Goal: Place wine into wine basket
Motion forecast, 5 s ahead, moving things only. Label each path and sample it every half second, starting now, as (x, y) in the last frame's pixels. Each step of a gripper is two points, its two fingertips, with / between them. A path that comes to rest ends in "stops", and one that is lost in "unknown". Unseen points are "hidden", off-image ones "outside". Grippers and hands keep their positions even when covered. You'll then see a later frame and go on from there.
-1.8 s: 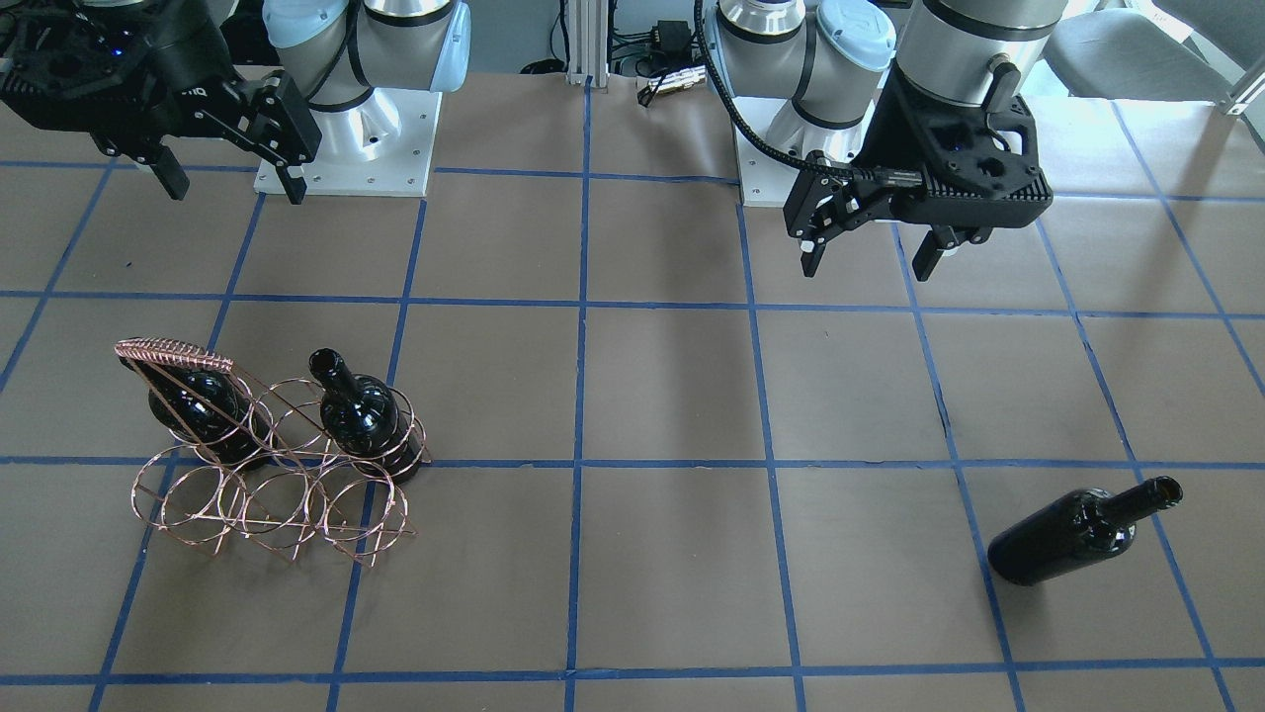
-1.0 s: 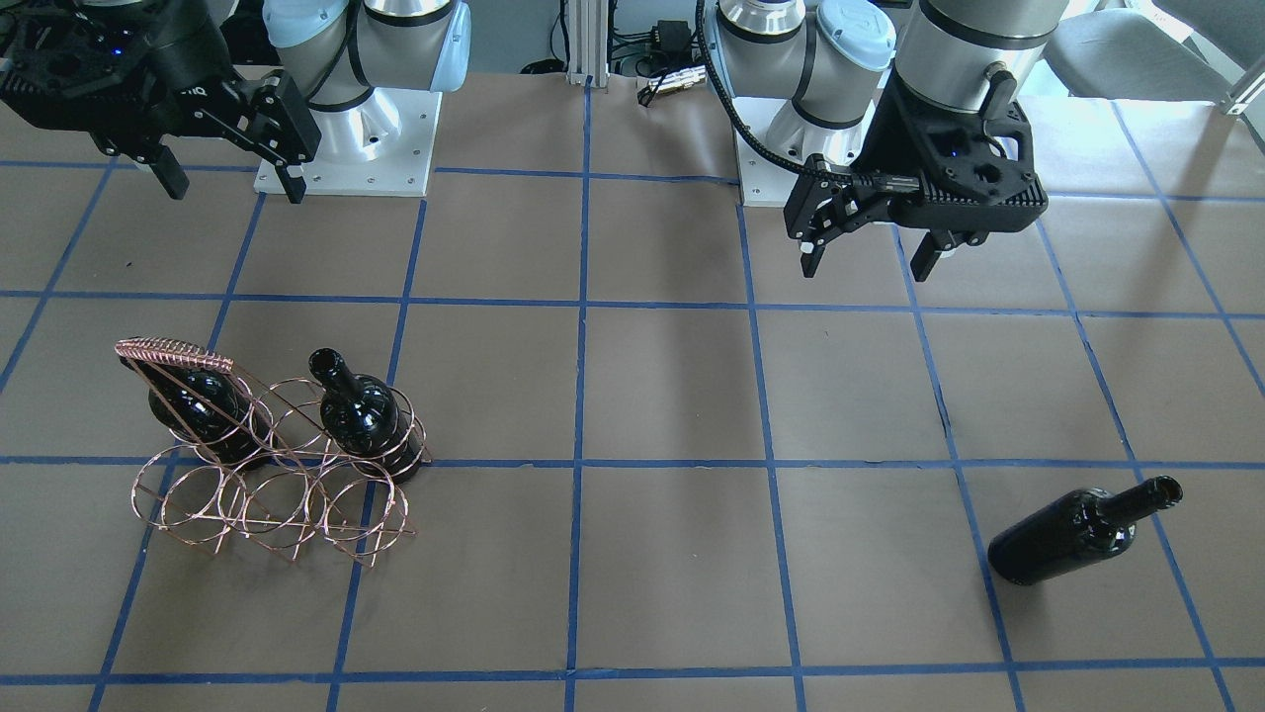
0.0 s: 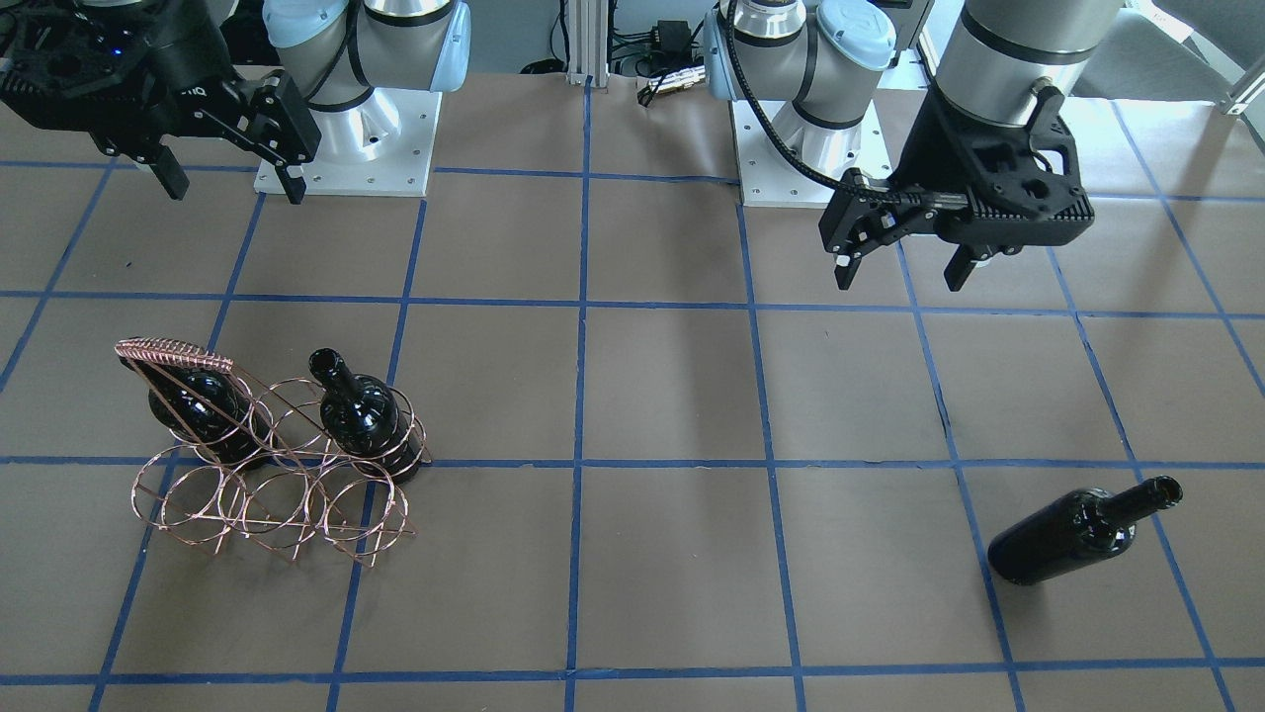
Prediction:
dark wine bottle: (1073, 534) (1073, 534) (1073, 534) (1073, 534) (1073, 534) (1073, 534) (1074, 534) (1076, 537) (1031, 521) (933, 486) (818, 445)
robot's left gripper: (945, 287)/(848, 286) (1037, 313)/(941, 313) (1188, 386)/(1092, 385) (1227, 477)/(1140, 478) (1197, 506)/(1117, 507) (1178, 522)/(1113, 523) (1158, 521)/(1111, 522) (1142, 519)/(1116, 520) (1149, 515)/(1121, 516) (1029, 465)/(1000, 468) (808, 396)/(778, 398)

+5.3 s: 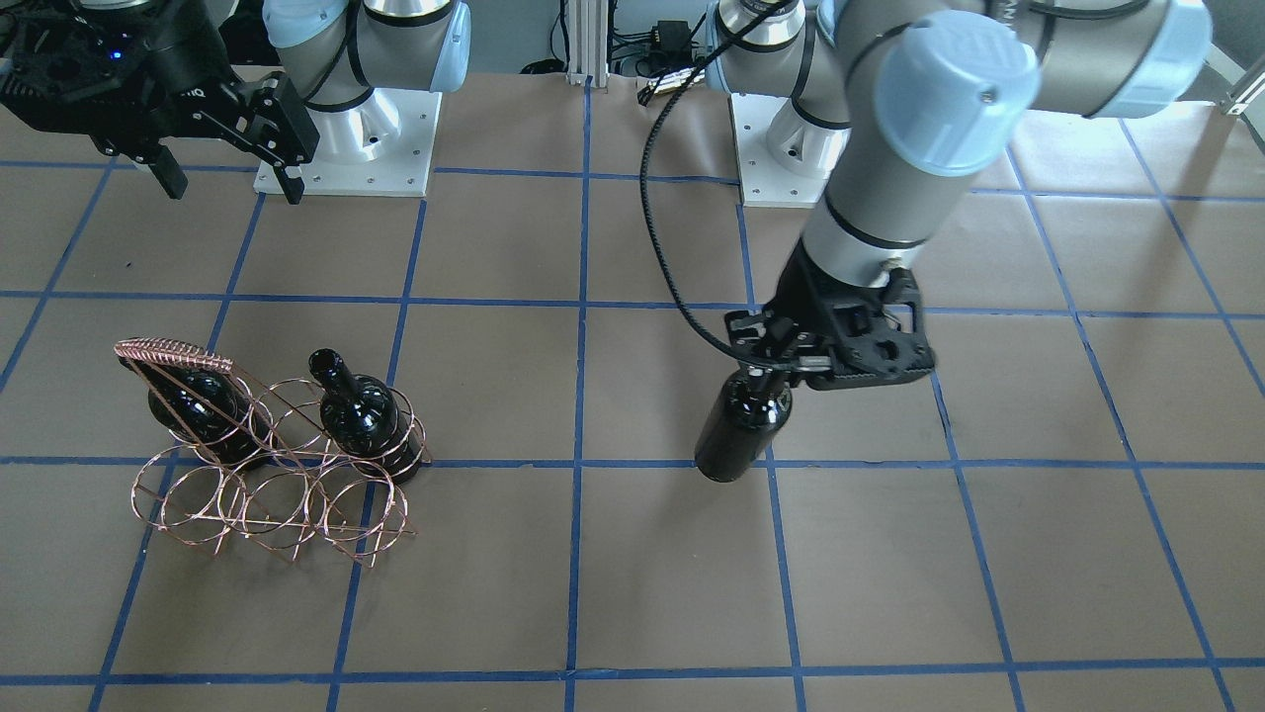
dark wine bottle: (747, 419) (676, 381) (626, 355) (619, 351) stops
robot's left gripper: (701, 370)/(671, 372) (646, 346)/(616, 346) (638, 321)/(610, 321) (640, 319)/(600, 318) (672, 290)/(586, 289) (767, 277)/(672, 279) (932, 324)/(845, 334) (968, 332)/(887, 348) stops
robot's right gripper: (276, 179)/(155, 170) (274, 178)/(153, 168) (274, 177)/(154, 167) (280, 169)/(163, 158) (280, 170)/(162, 160) (280, 169)/(163, 158) (288, 165)/(172, 157) (394, 206)/(286, 192) (543, 274)/(445, 260) (615, 316)/(525, 302) (632, 324)/(544, 311)

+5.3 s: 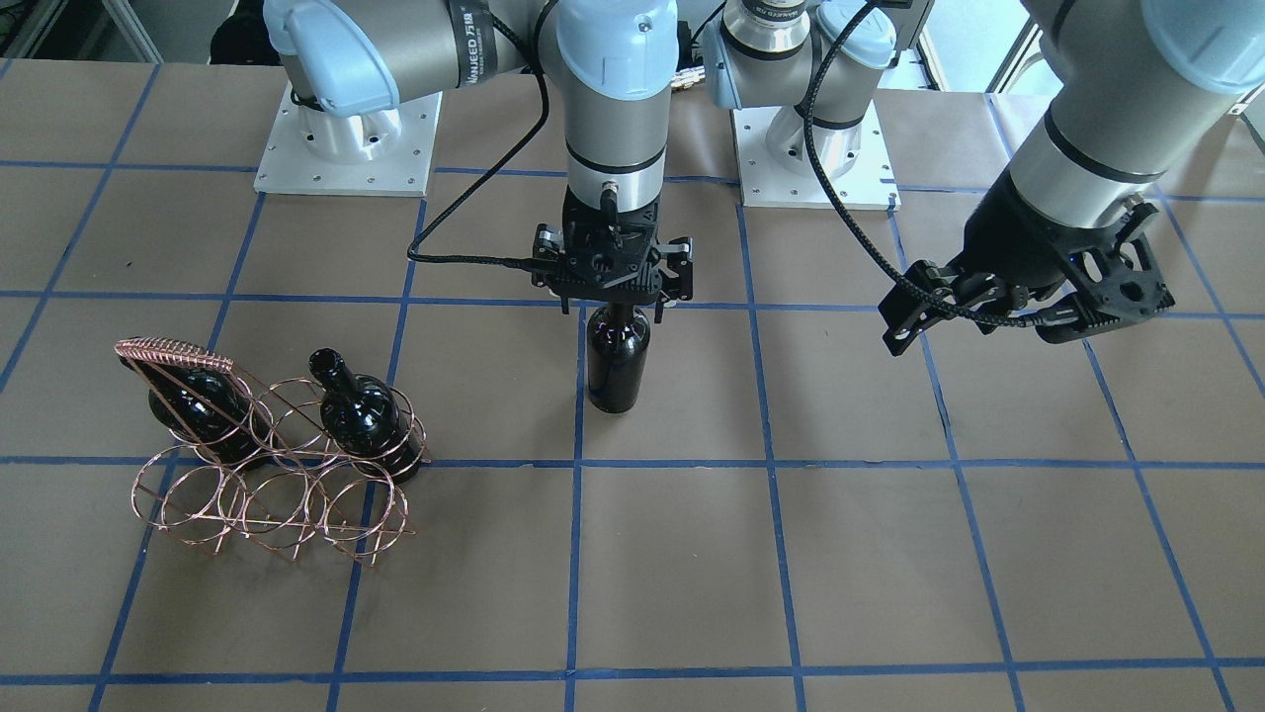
dark wine bottle: (617, 350) (617, 350) (617, 350) (617, 350) (581, 334) (487, 292) (392, 249) (332, 259) (277, 277) (243, 298) (246, 322)
robot's left gripper: (971, 333)/(894, 351) (967, 333)/(890, 351) (966, 332)/(888, 351) (965, 334)/(888, 353) (961, 334)/(883, 353) (960, 332)/(882, 350) (949, 321)/(868, 336) (899, 289)/(810, 298) (891, 283)/(803, 293) (895, 287)/(806, 297) (889, 279)/(800, 287)
robot's right gripper: (643, 321)/(558, 311) (657, 314)/(574, 307) (650, 314)/(570, 308) (643, 316)/(570, 311) (621, 319)/(590, 317) (596, 294)/(566, 292) (407, 196)/(370, 191) (251, 149)/(210, 146) (215, 160)/(172, 158) (185, 217)/(140, 215) (182, 265)/(137, 264)

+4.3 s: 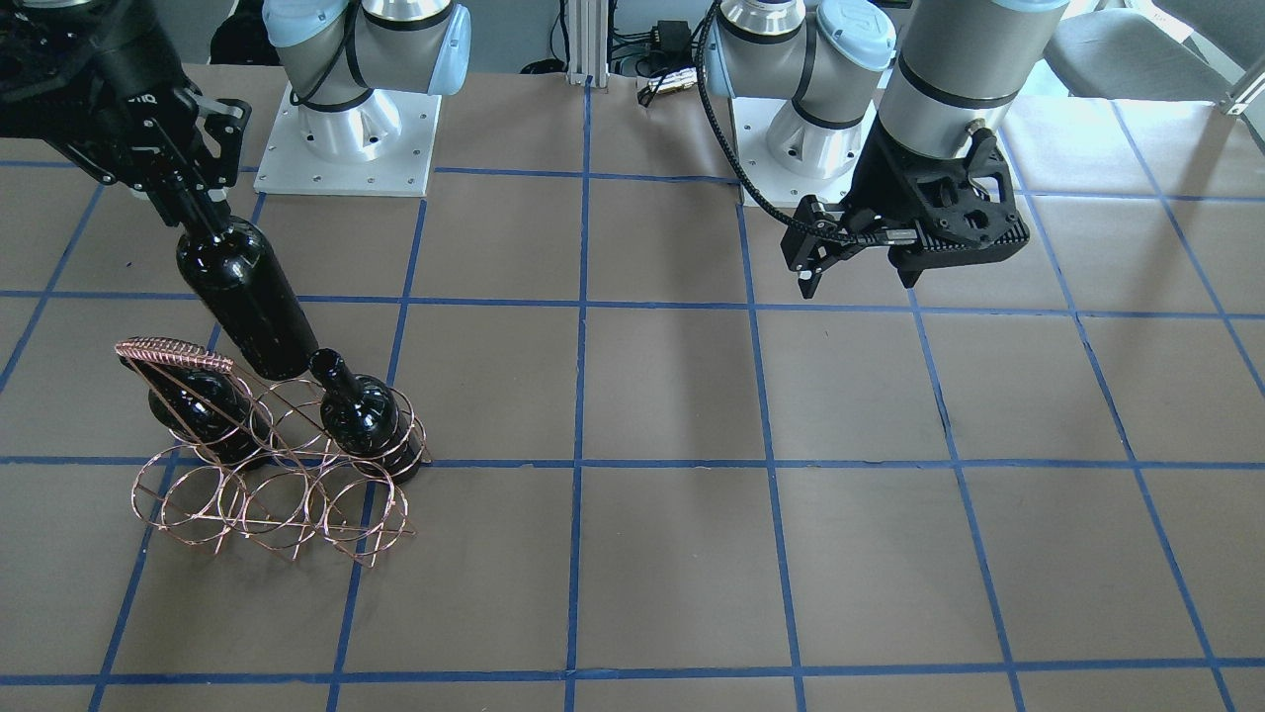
dark wine bottle: (241, 289) (245, 313) (249, 338) (253, 362) (256, 369) (260, 374) (270, 387) (283, 402) (286, 407) stops
robot's right gripper: (194, 195)/(150, 193) (180, 253)/(135, 251) (185, 282)/(141, 281) (191, 298)/(148, 298) (194, 308)/(151, 307) (200, 316)/(158, 316) (216, 332)/(175, 333) (226, 355)/(187, 356) (227, 362)/(189, 364) (247, 364)/(165, 367) (242, 355)/(122, 358)

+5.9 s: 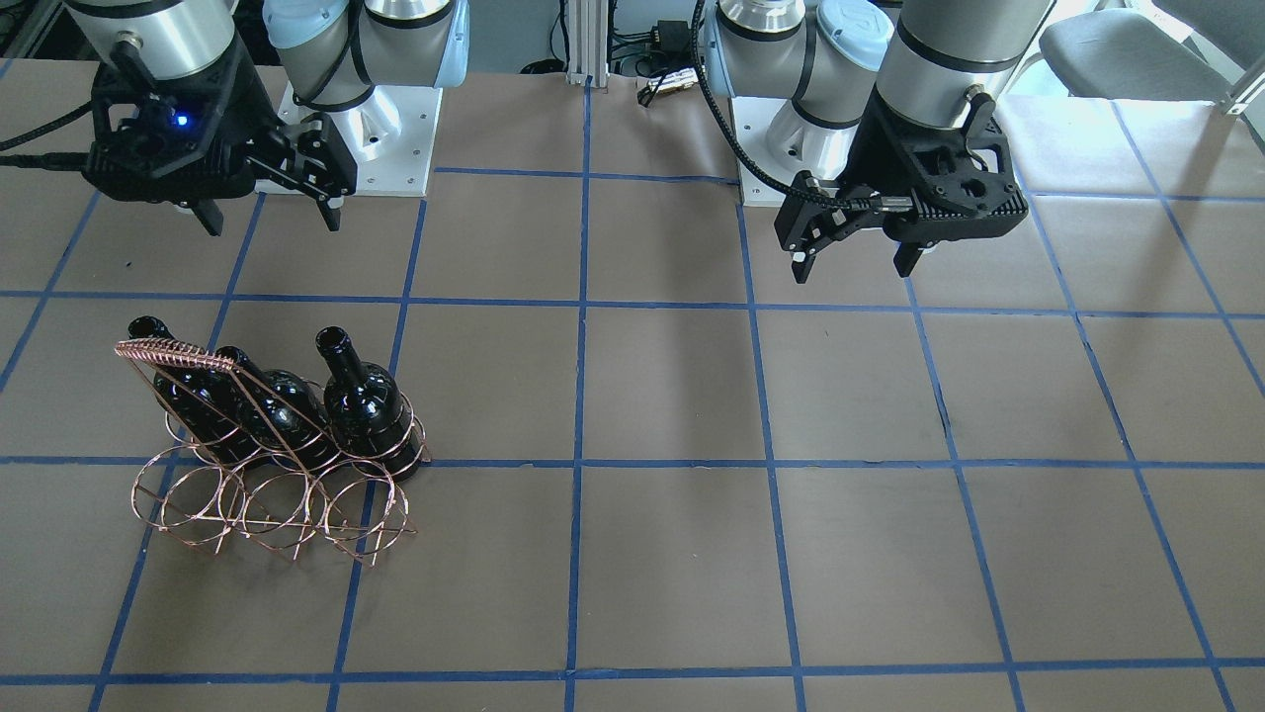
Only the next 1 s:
robot's right gripper: (313, 212)/(194, 212) (329, 175)/(210, 183) (328, 170)/(207, 180)

